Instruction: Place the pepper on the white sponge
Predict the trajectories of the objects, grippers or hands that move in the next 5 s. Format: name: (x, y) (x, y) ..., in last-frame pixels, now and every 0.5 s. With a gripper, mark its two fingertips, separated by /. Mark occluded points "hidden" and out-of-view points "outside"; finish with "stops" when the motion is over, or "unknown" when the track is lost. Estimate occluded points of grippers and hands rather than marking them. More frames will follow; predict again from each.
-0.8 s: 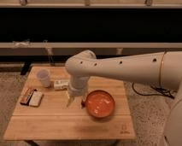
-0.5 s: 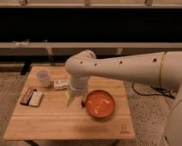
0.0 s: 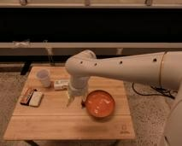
robot's right gripper: (67, 106)/(84, 100) (67, 106)/(84, 100) (67, 106)/(84, 100) (67, 106)/(84, 100) (68, 100)/(84, 94) (66, 97)/(80, 92) (70, 93)/(83, 88) (74, 93)/(87, 89) (77, 93)/(91, 89) (78, 94)/(91, 91) (78, 97)/(91, 92)

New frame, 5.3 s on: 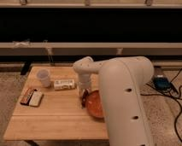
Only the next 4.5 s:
dark red pepper: (85, 98) (85, 99) (78, 99) (71, 100) (60, 100) (50, 99) (44, 98) (39, 97) (37, 97) (36, 97)
robot's right gripper: (78, 97)/(91, 93) (82, 97)/(89, 95) (83, 96)/(84, 96) (70, 97)/(71, 96) (56, 99)/(57, 98) (46, 98)/(47, 97) (40, 97)/(41, 96) (35, 96)/(36, 96) (31, 97)/(35, 94) (25, 101)/(38, 91)

